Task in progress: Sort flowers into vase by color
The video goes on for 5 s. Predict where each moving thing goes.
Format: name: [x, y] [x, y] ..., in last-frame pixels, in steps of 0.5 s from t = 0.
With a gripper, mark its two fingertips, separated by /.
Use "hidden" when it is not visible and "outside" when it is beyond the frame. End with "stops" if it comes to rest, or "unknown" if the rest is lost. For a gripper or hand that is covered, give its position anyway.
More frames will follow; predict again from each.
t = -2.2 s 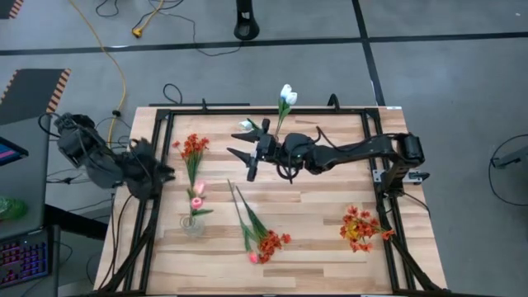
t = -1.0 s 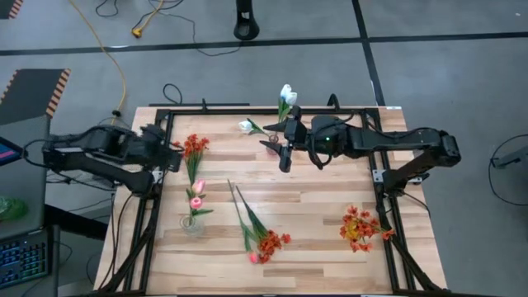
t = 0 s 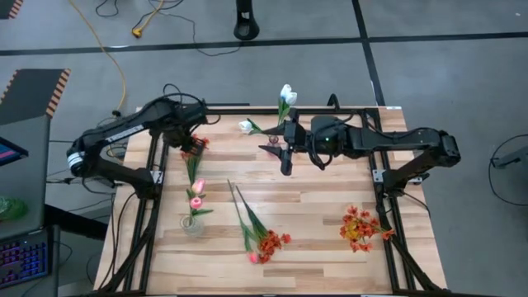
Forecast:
orange flower bunch: [192, 157] [192, 157] [192, 157] [192, 157] [192, 157] [194, 155] [198, 139] [191, 115] [195, 111] [219, 130] [224, 139]
robot's left gripper: [180, 146]/[186, 149] [180, 151]/[187, 155] [180, 161]/[190, 166] [188, 171]/[198, 175] [188, 172]/[197, 175] [193, 173]/[194, 173] [197, 159]/[197, 159] [198, 132]/[198, 132] [212, 133]/[212, 133] [233, 152]/[233, 152] [239, 157]/[239, 157]
robot's right gripper: [260, 147]/[262, 133] [260, 147]/[262, 134] [268, 145]/[271, 132] [273, 145]/[275, 132] [274, 146]/[276, 132] [274, 146]/[276, 132] [274, 146]/[276, 132] [273, 146]/[276, 134] [245, 147]/[247, 134] [236, 149]/[239, 136] [237, 155]/[238, 143]

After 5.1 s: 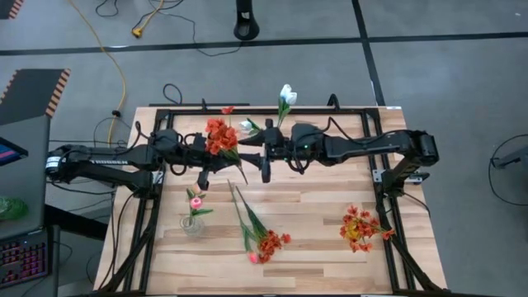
orange flower bunch: [224, 141] [228, 143] [228, 144] [229, 145] [233, 144] [256, 144] [301, 148] [336, 155] [355, 170] [370, 187] [371, 202]
robot's right gripper: [237, 158]/[239, 145] [244, 167]/[244, 155] [237, 165]/[238, 153] [231, 165]/[231, 155] [231, 161]/[231, 159] [251, 160]/[251, 158] [293, 162]/[293, 161] [328, 165]/[328, 164] [347, 182]/[347, 181] [363, 194]/[362, 193] [364, 207]/[363, 206]

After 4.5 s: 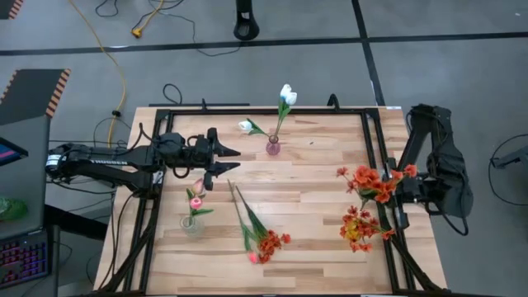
orange flower bunch: [370, 187] [371, 202] [365, 207] [364, 210] [362, 212] [361, 216] stops
robot's right gripper: [363, 194]/[362, 193] [364, 207]/[363, 206] [359, 212]/[359, 211] [358, 215]/[358, 214] [357, 217]/[356, 212] [362, 224]/[359, 212] [375, 226]/[370, 216] [387, 229]/[381, 220] [383, 231]/[377, 221] [391, 227]/[385, 218] [392, 211]/[386, 203]

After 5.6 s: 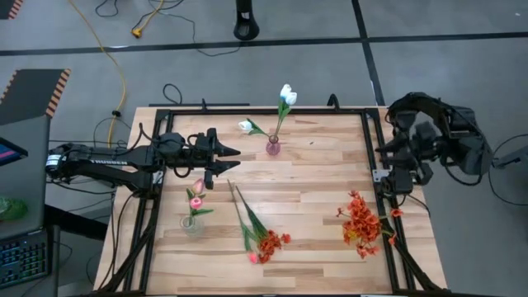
robot's left gripper: [241, 154]/[241, 162] [251, 161]/[251, 170] [262, 170]/[260, 180] [255, 183]/[251, 192] [248, 188]/[245, 194] [250, 198]/[247, 203] [249, 208]/[245, 212] [248, 213]/[243, 217] [250, 208]/[245, 212] [253, 208]/[248, 211] [248, 210]/[243, 214]
robot's right gripper: [379, 160]/[374, 151] [380, 162]/[377, 152] [365, 175]/[366, 165] [344, 170]/[347, 161] [326, 157]/[330, 149] [322, 153]/[326, 144] stops

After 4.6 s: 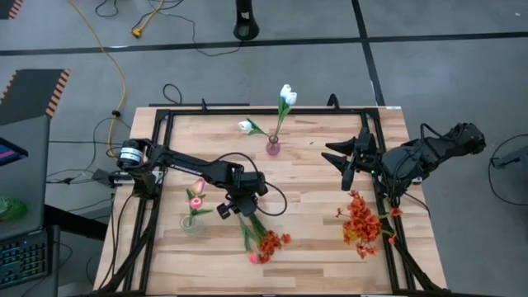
pink tulip: [245, 231] [245, 231] [245, 231] [246, 231] [248, 230] [256, 227] [265, 213] [269, 177] [233, 130] [204, 120] [201, 133]
orange flower bunch: [263, 233] [263, 233] [263, 233] [264, 233] [265, 233] [271, 230] [277, 227] stops
robot's left gripper: [252, 210]/[247, 213] [248, 210]/[243, 214] [241, 215]/[236, 218] [241, 214]/[236, 217] [239, 215]/[238, 215] [243, 213]/[243, 213] [252, 201]/[252, 201] [248, 172]/[248, 172] [216, 138]/[216, 138] [195, 139]/[195, 139] [196, 155]/[196, 155]
robot's right gripper: [322, 153]/[326, 144] [322, 153]/[326, 144] [322, 153]/[326, 144] [322, 153]/[326, 144] [323, 150]/[327, 142] [307, 148]/[309, 139] [308, 142]/[311, 133] [308, 142]/[311, 134] [308, 142]/[311, 134] [308, 143]/[311, 134] [305, 145]/[308, 136]

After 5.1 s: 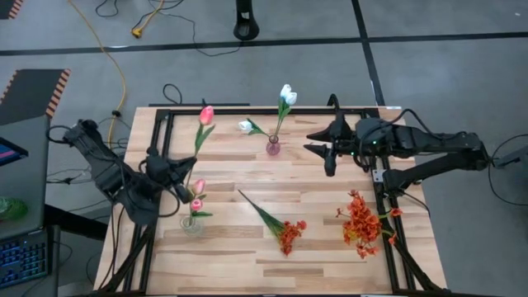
pink tulip: [201, 136] [200, 152] [202, 164] [204, 177] [205, 182] [205, 183] [206, 184] [206, 185] stops
robot's left gripper: [197, 158]/[197, 158] [197, 176]/[197, 176] [197, 187]/[197, 187] [198, 195]/[198, 195] [198, 200]/[198, 200] [199, 200]/[199, 200] [199, 200]/[199, 200] [198, 201]/[198, 201] [195, 200]/[198, 205] [194, 203]/[197, 208] [191, 202]/[194, 207]

